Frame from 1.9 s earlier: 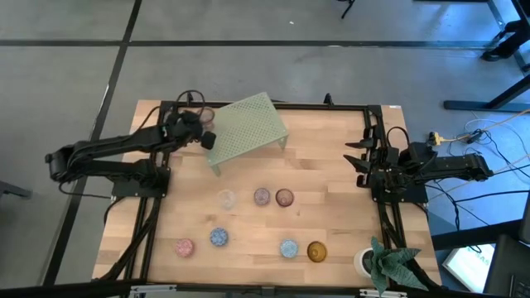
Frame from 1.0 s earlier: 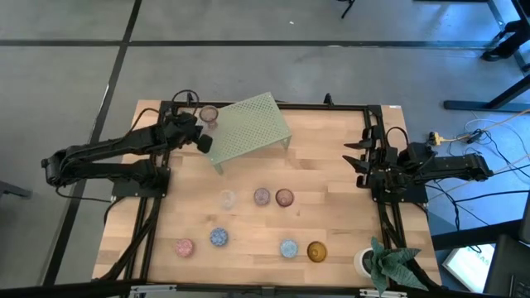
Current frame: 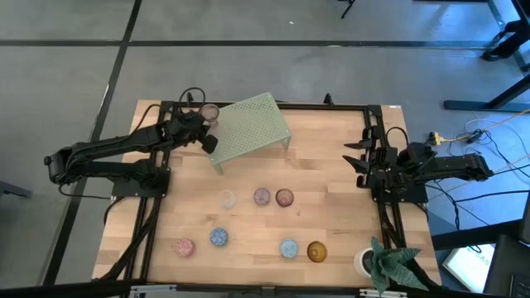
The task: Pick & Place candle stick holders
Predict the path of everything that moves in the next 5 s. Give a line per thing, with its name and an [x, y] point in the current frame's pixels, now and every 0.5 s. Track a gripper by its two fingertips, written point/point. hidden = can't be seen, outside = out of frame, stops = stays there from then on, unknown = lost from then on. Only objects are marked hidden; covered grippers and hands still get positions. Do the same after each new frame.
mauve glass candlestick holder: [210, 115] [213, 114] [216, 112] [217, 112] stops
robot's left gripper: [209, 127]/[209, 127] [212, 125]/[212, 125] [213, 122]/[213, 122] [210, 118]/[210, 118] [216, 118]/[216, 118] [216, 117]/[216, 117] [211, 129]/[211, 129] [216, 152]/[216, 152] [215, 185]/[217, 189] [213, 191]/[216, 196] [214, 191]/[218, 195]

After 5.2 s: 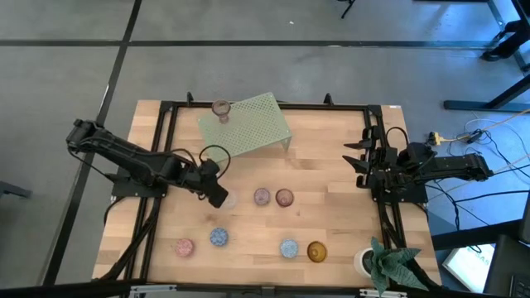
clear glass candlestick holder: [226, 199] [226, 201] hidden hidden hidden hidden hidden hidden [203, 118] stops
robot's left gripper: [218, 188]/[222, 192] [217, 193]/[221, 197] [217, 196]/[219, 197] [214, 187]/[214, 187] [202, 157]/[203, 158] [197, 131]/[198, 131] [195, 119]/[196, 120] stops

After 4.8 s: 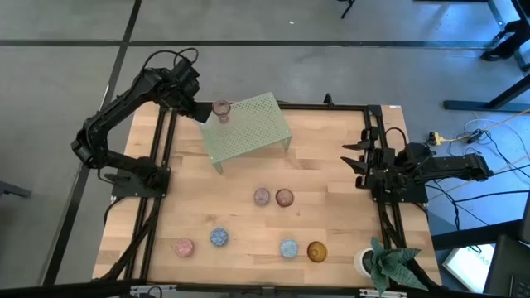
robot's left gripper: [197, 115]/[198, 116] [198, 118]/[199, 118] [198, 117]/[199, 118] [197, 115]/[201, 116] [197, 113]/[201, 115] [196, 107]/[200, 109] [198, 110]/[200, 113] [221, 144]/[222, 146] [237, 172]/[238, 174] [248, 184]/[249, 185] [249, 184]/[249, 186]
robot's right gripper: [341, 157]/[343, 146] [341, 157]/[343, 146] [341, 157]/[343, 146] [341, 157]/[343, 146] [341, 157]/[343, 146] [341, 157]/[343, 146] [341, 157]/[343, 146] [341, 157]/[342, 146] [334, 161]/[335, 151] [321, 173]/[319, 163] [301, 200]/[298, 191]

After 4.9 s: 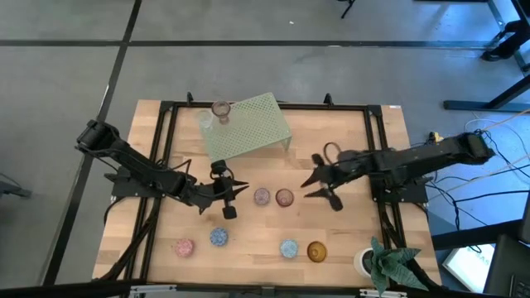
plum glass candlestick holder: [284, 197] [284, 197] [284, 197] [284, 197] hidden hidden hidden hidden hidden [261, 105] [261, 108]
robot's left gripper: [249, 184]/[249, 186] [249, 185]/[249, 186] [249, 186]/[249, 188] [249, 187]/[249, 189] [249, 188]/[249, 190] [249, 188]/[249, 190] [247, 196]/[247, 198] [238, 199]/[239, 201] stops
robot's right gripper: [304, 197]/[300, 188] [292, 208]/[289, 199] [288, 209]/[285, 200] [289, 209]/[286, 201] [289, 209]/[287, 203] [291, 204]/[291, 203] [288, 184]/[288, 183] [275, 144]/[275, 142] [267, 118]/[266, 116] [260, 114]/[260, 113] [260, 114]/[260, 112]

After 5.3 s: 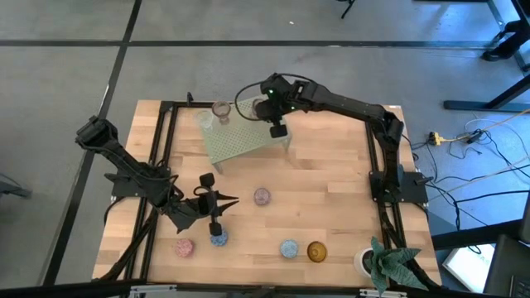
plum glass candlestick holder: [261, 109] [261, 114] [262, 115] [266, 114] [271, 117] [273, 124] stops
robot's right gripper: [261, 116]/[261, 114] [264, 124]/[263, 121] [264, 124]/[263, 121] [266, 123]/[265, 121] [278, 128]/[277, 126] [278, 131]/[277, 129] [277, 132]/[276, 130] [278, 134]/[274, 128] [275, 133]/[272, 126] [281, 135]/[279, 127] [292, 145]/[290, 137]

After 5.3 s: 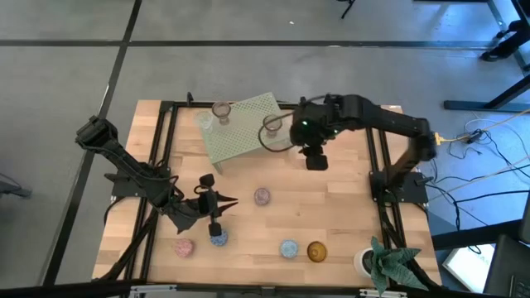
robot's right gripper: [300, 153]/[299, 145] [294, 151]/[294, 143] [284, 141]/[286, 135] [278, 134]/[280, 128] [275, 134]/[277, 128] [274, 132]/[276, 127] stops

